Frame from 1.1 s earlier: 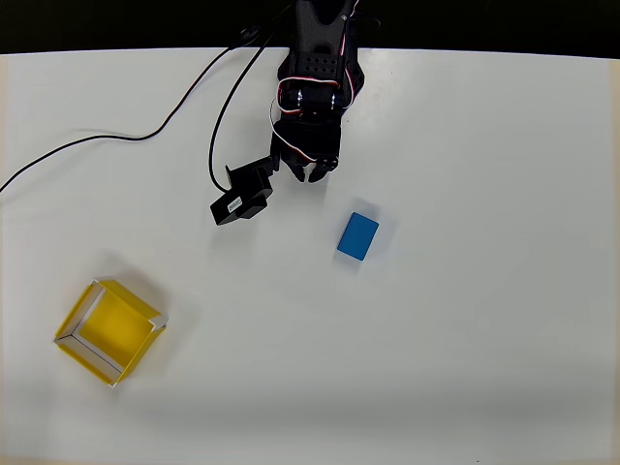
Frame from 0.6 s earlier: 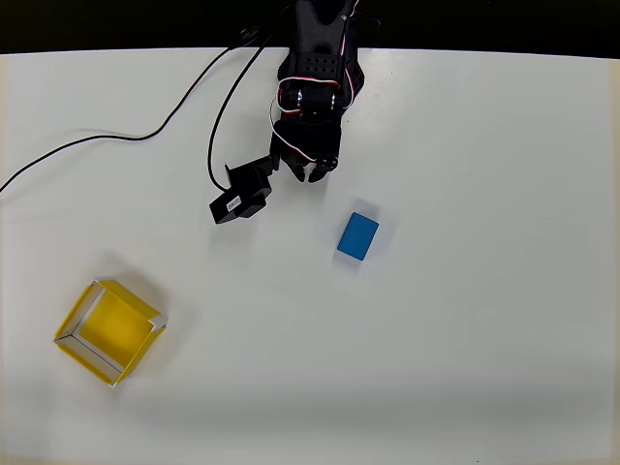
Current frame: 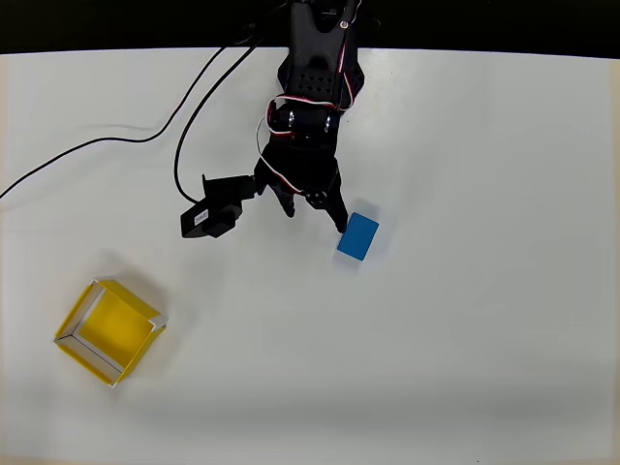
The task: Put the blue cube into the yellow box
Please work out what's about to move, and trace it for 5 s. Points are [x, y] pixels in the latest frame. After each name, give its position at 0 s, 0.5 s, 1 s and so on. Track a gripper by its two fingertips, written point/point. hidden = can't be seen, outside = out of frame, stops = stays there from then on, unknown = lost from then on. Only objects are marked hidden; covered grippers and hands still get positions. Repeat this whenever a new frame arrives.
blue cube: [358, 236] [358, 236] [358, 236] [358, 236] [358, 236] [357, 235] hidden hidden [218, 313] [130, 325] [91, 330]
gripper: [294, 218]/[335, 234] [305, 232]/[351, 263] [312, 237]/[366, 266] [319, 231]/[371, 255] [328, 230]/[371, 247] [329, 230]/[361, 241] [334, 235]/[357, 243] [307, 270]/[333, 277] [198, 319]/[224, 332] [115, 322]/[137, 340] [75, 329]/[94, 348]

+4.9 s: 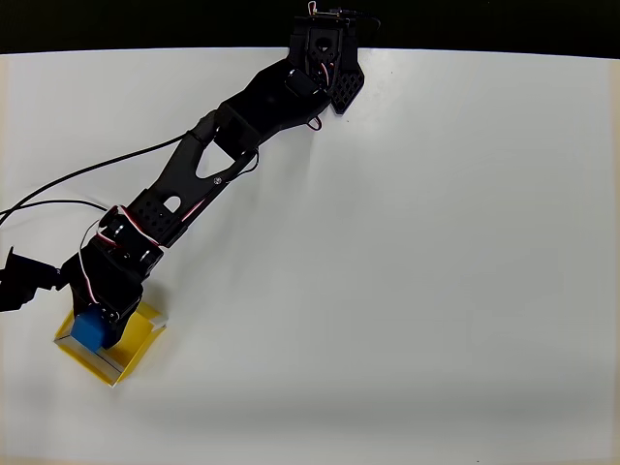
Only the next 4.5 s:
blue cube: [91, 329] [93, 331] [112, 327] [132, 324] stops
gripper: [79, 328]/[99, 347] [81, 330]/[100, 348] [73, 332]/[106, 365] [94, 327]/[124, 357] [189, 314]/[205, 322] [274, 265]/[274, 266] [292, 222]/[292, 222] [298, 193]/[298, 193] [301, 179]/[301, 179] [304, 180]/[304, 180]

